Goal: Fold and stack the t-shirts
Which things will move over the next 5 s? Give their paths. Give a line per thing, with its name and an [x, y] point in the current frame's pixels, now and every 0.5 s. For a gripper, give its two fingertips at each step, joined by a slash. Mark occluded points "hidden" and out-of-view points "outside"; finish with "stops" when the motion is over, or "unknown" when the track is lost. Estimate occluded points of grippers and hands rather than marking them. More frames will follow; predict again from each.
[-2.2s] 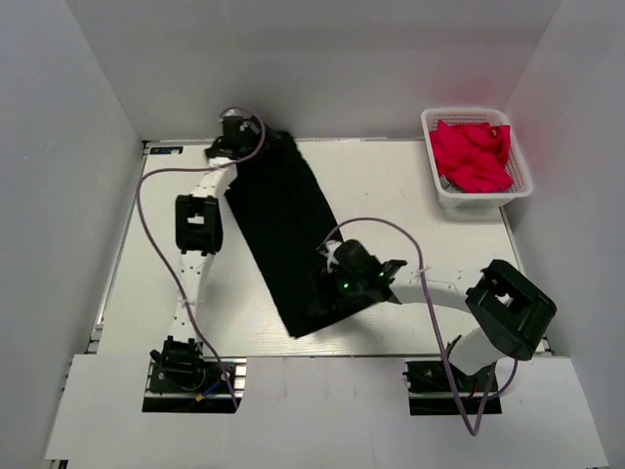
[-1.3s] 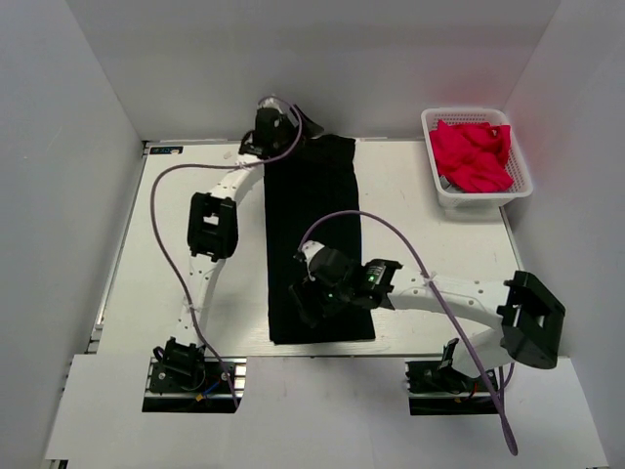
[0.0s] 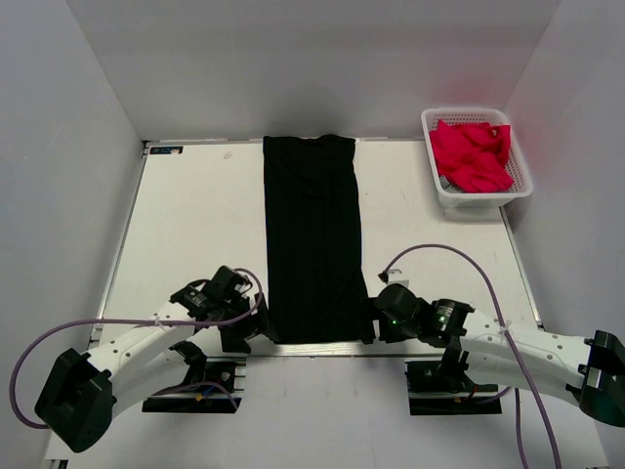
black t-shirt: [315, 242] [315, 242] [315, 242] [315, 235] [313, 217] [313, 206] [312, 200] stops
robot's left gripper: [251, 350]/[278, 338] [266, 348]/[281, 342] [278, 341]/[278, 341] [285, 325]/[285, 325] [292, 269]/[292, 269] [281, 225]/[281, 225] [279, 206]/[279, 206] [268, 203]/[291, 194] [257, 209]/[283, 198] [256, 264]/[282, 253] [269, 263]/[274, 261]
robot's right gripper: [358, 334]/[387, 331] [349, 333]/[375, 331] [362, 338]/[366, 337] [365, 326]/[365, 326] [361, 268]/[361, 268] [356, 217]/[356, 217] [353, 199]/[353, 199] [343, 192]/[356, 193] [344, 201]/[372, 203] [351, 250]/[378, 254] [353, 250]/[366, 252]

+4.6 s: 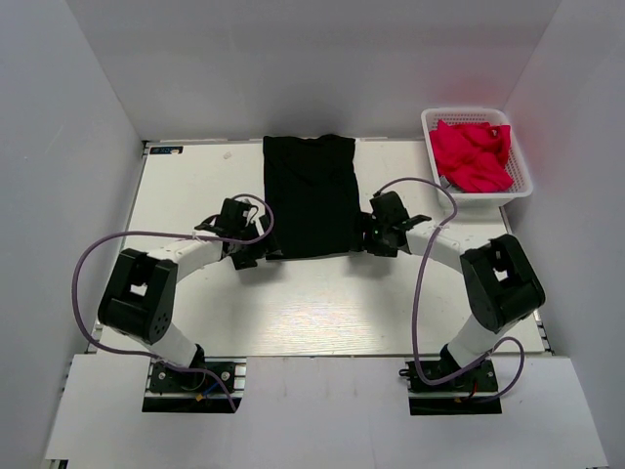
black t-shirt: [312, 198] [312, 198] [314, 200] [317, 220] [319, 234] [320, 231] [323, 226] [318, 216] [315, 214] stops
robot's left gripper: [258, 263]/[282, 252] [270, 262]/[275, 260] [275, 258]/[275, 258] [274, 276]/[274, 276] [270, 286]/[270, 286] [266, 235]/[266, 235] [266, 204]/[266, 204] [261, 188]/[261, 188] [243, 191]/[267, 177] [251, 212]/[276, 201] [268, 221]/[272, 220]
robot's right gripper: [349, 248]/[374, 252] [354, 249]/[367, 252] [359, 248]/[359, 248] [368, 274]/[368, 274] [375, 277]/[375, 277] [375, 224]/[375, 224] [370, 190]/[370, 190] [359, 172]/[359, 172] [335, 165]/[357, 166] [348, 187]/[373, 188] [364, 201]/[391, 204]

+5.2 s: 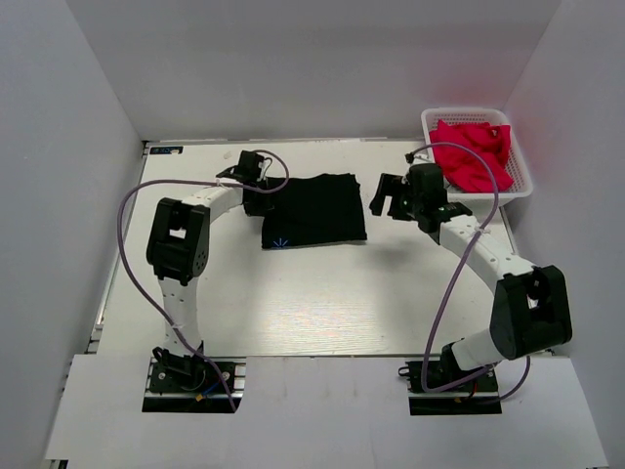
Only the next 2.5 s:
black t-shirt: [312, 211] [252, 200] [208, 189] [186, 181] stops
robot's left gripper: [266, 214]/[266, 214] [206, 192]/[206, 192] [156, 179]/[156, 179] [138, 180]/[138, 180] [122, 181]/[147, 169] [178, 197]/[205, 181]
robot's right gripper: [372, 204]/[399, 208] [382, 204]/[410, 208] [381, 209]/[409, 212] [383, 207]/[412, 210] [379, 207]/[407, 210] [379, 220]/[407, 223]

